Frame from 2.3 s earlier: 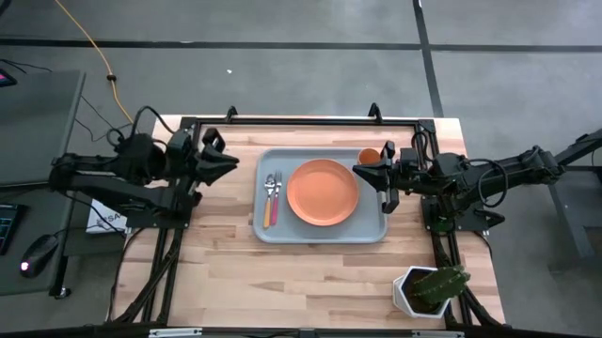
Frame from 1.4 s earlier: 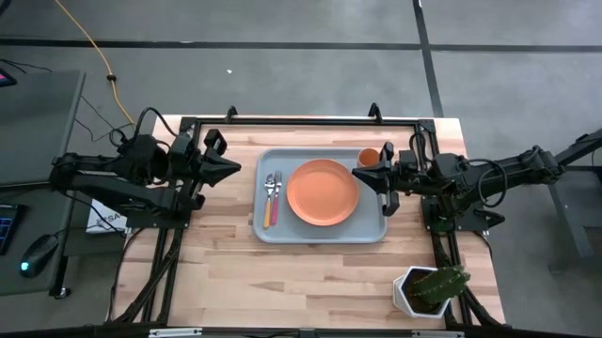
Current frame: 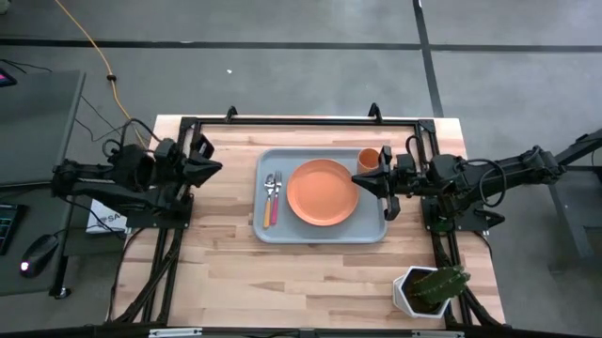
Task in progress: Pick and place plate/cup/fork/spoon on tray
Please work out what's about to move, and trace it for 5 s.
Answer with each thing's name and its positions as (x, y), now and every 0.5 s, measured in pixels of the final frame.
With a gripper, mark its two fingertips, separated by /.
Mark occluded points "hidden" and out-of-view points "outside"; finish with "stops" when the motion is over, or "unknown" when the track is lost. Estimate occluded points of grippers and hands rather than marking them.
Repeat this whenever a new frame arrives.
robot's left gripper: (223, 166)/(223, 166) (217, 173)/(217, 173) (215, 182)/(215, 182) (208, 178)/(208, 178) (217, 185)/(217, 185) (221, 188)/(221, 188) (234, 198)/(234, 198) (235, 206)/(235, 206) stops
robot's right gripper: (352, 178)/(352, 178) (352, 179)/(352, 179) (352, 179)/(352, 179) (351, 180)/(351, 180) (351, 180)/(351, 180) (351, 180)/(351, 180) (351, 180)/(351, 180) (351, 181)/(351, 181) (362, 183)/(362, 183) (399, 173)/(399, 173) (412, 174)/(412, 174)

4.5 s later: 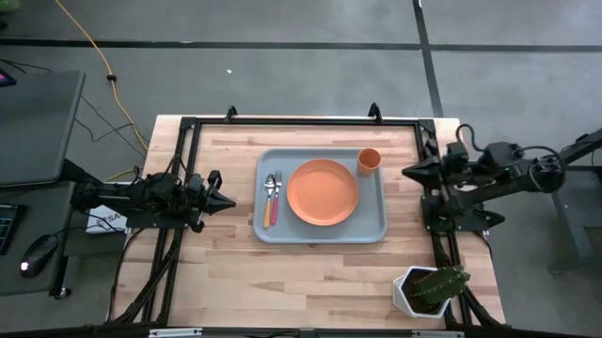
robot's right gripper: (399, 173)/(399, 173) (412, 174)/(412, 174) (411, 181)/(411, 181) (404, 184)/(404, 184) (402, 186)/(402, 186) (389, 195)/(389, 195) (383, 201)/(383, 201) (380, 210)/(380, 210) stops

